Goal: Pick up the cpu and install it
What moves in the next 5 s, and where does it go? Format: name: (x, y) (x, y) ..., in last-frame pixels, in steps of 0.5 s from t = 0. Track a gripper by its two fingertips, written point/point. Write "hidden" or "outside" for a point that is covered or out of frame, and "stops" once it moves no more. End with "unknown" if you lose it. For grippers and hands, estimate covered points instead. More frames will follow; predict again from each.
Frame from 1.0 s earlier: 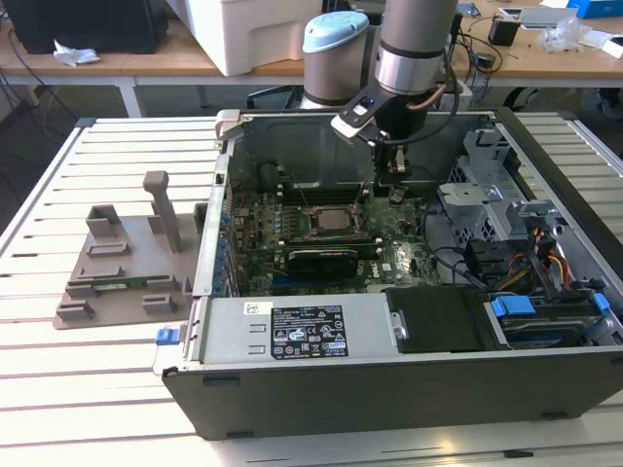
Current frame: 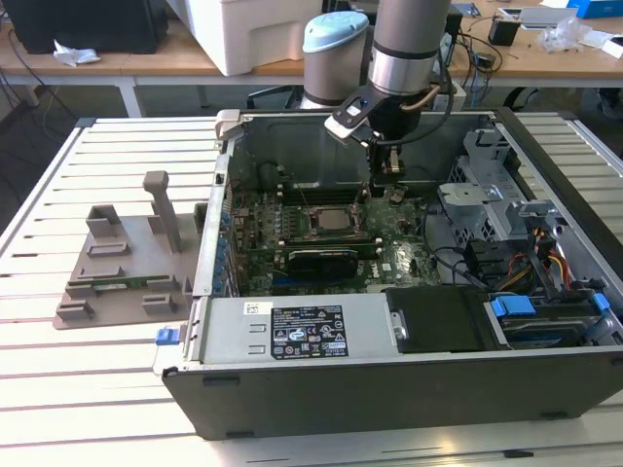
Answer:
metal CPU socket locking lever: (359, 195) (358, 195) (356, 195) (354, 195) (352, 196) (347, 199) (341, 203) (335, 206) (332, 210) stops
gripper: (375, 196)/(375, 195) (371, 196)/(371, 196) (369, 196)/(369, 196) (364, 196)/(364, 196) (355, 198)/(355, 197) (341, 204)/(341, 204) (329, 211)/(329, 210) (322, 213)/(322, 213) (318, 216)/(317, 215) stops

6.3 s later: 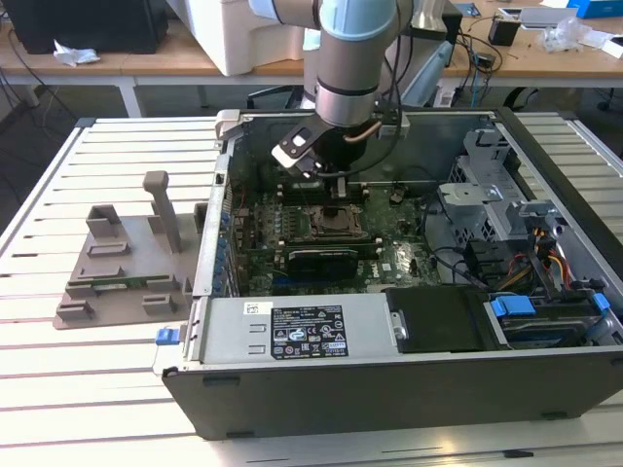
gripper: (332, 214)/(332, 213) (335, 221)/(335, 220) (337, 204)/(337, 203) (339, 187)/(339, 187) stops

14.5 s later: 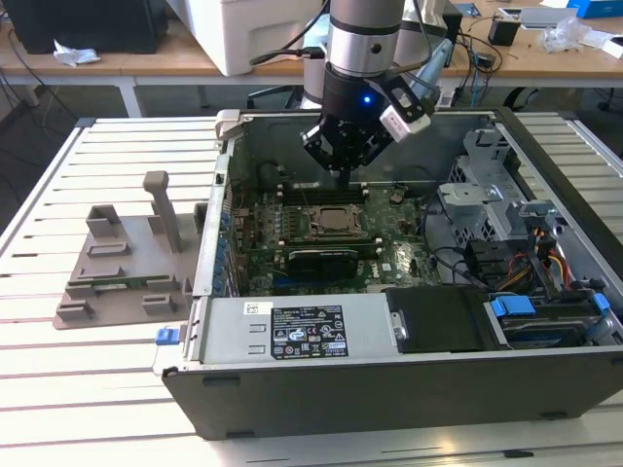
gripper: (340, 189)/(340, 189) (340, 189)/(340, 189) (331, 187)/(330, 187) (324, 187)/(324, 187) (319, 187)/(319, 187) (315, 187)/(315, 187) (311, 187)/(311, 187) (306, 187)/(305, 187) (301, 187)/(301, 187) (298, 187)/(298, 188) (294, 188)/(294, 188)

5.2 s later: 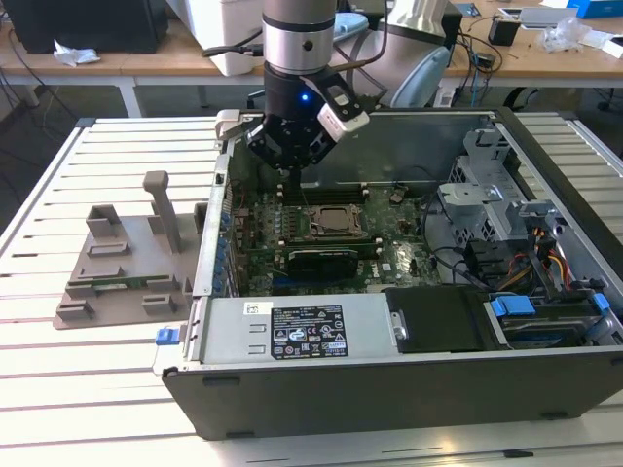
gripper: (293, 188)/(293, 188) (290, 188)/(290, 188) (287, 187)/(286, 187) (282, 186)/(281, 186) (279, 186)/(278, 186) (276, 187)/(276, 187) (275, 187)/(275, 187) (277, 186)/(276, 186) (279, 182)/(279, 182) (286, 178)/(286, 178) (294, 178)/(294, 178)

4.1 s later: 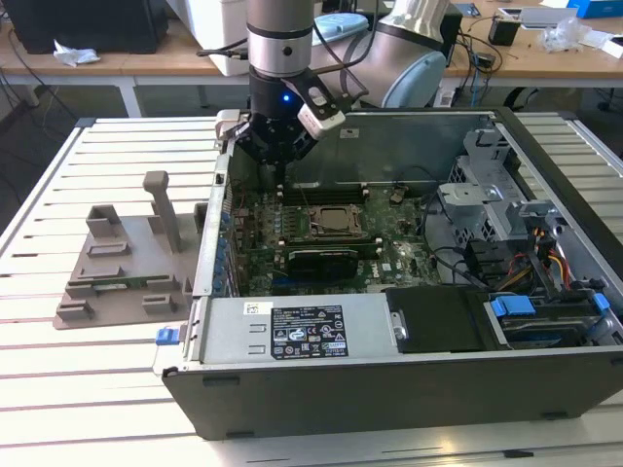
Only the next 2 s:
metal CPU socket locking lever: (304, 197) (310, 197) (316, 197) (322, 197) (328, 197)
gripper: (280, 181)/(279, 181) (288, 178)/(287, 178) (295, 178)/(295, 178) (299, 179)/(298, 179) (310, 180)/(310, 180)

